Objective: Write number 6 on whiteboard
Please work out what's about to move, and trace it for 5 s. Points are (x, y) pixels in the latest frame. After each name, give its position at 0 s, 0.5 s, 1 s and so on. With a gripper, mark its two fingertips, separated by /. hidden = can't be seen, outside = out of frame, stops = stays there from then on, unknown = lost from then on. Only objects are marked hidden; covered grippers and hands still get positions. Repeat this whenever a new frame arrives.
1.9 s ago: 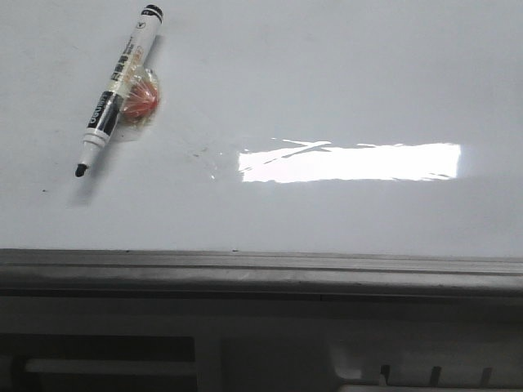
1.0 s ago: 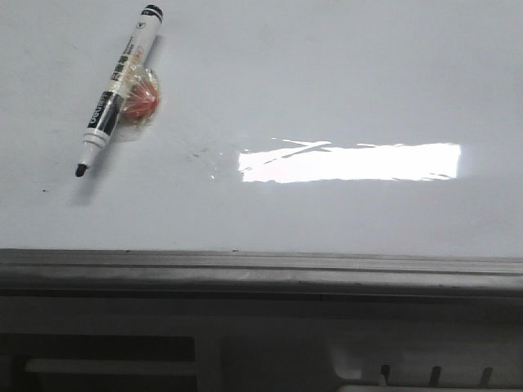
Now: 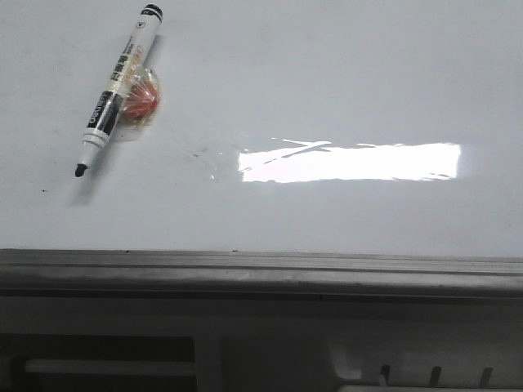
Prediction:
black whiteboard marker with taped red magnet: (124, 88) (124, 88) (124, 88) (124, 88) (130, 87) (160, 50) (177, 38) (177, 37) (176, 38) (169, 44) (158, 52)
left gripper: outside outside outside (93, 104)/(47, 76) (150, 134)/(115, 82) (148, 121)/(119, 90) (121, 141)/(97, 66) (114, 147)/(92, 61) (114, 147)/(92, 61) (122, 142)/(92, 64) (135, 132)/(94, 69)
right gripper: outside outside outside outside outside outside outside (176, 61)/(196, 29) (136, 66)/(169, 39) (113, 64)/(151, 44) (118, 55)/(151, 41)

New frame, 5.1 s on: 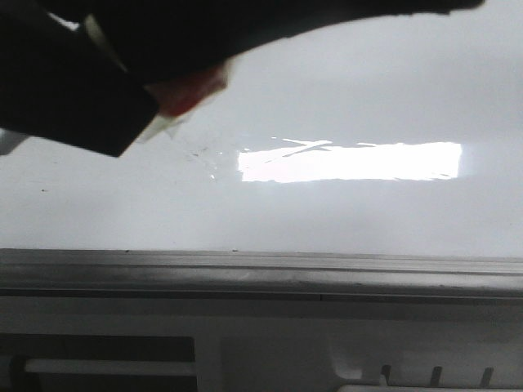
black whiteboard marker with taped red magnet: (155, 53) (172, 4) hidden (409, 2) (412, 14) (383, 85) (420, 159) (454, 134) (409, 102) (372, 121) (351, 2)
right gripper: (119, 53)/(151, 41) outside outside outside (399, 15)/(413, 8) (365, 92)/(380, 80) (400, 171)/(415, 157) (436, 146)/(450, 132) (391, 120)/(406, 105) (351, 136)/(368, 121) outside

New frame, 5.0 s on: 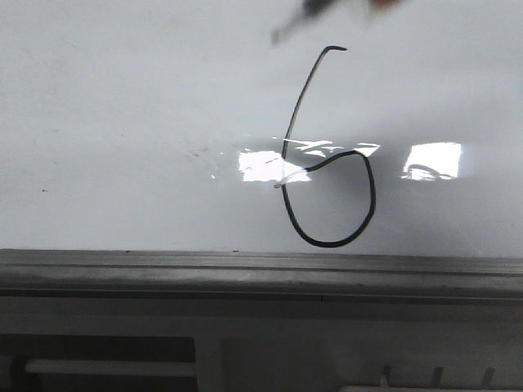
black whiteboard marker with taped red magnet: (351, 2) hidden hidden (352, 19) (309, 29) (305, 31) (302, 31) (293, 25) (248, 8) (202, 20) (191, 32)
left gripper: outside outside outside (242, 80)/(198, 33) (298, 146)/(248, 70) (295, 147)/(246, 73) (293, 149)/(244, 75) (295, 131)/(248, 69) (297, 53)/(261, 45) (239, 73)/(213, 74) (223, 89)/(201, 94)

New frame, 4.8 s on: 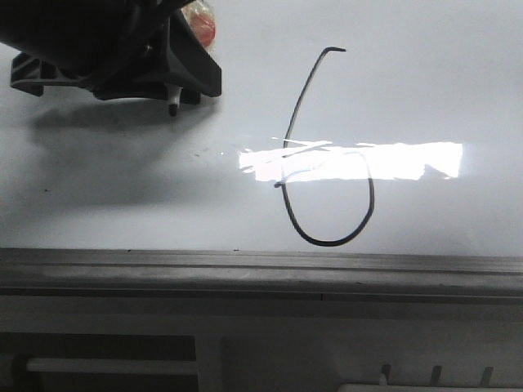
black whiteboard marker with taped red magnet: (186, 26) (199, 41) (204, 47) (204, 58) (203, 67) stops
left gripper: (217, 83)/(196, 87) (232, 98)/(209, 103) (237, 104)/(215, 109) (266, 85)/(204, 110) (289, 70)/(195, 110) outside outside outside outside outside outside

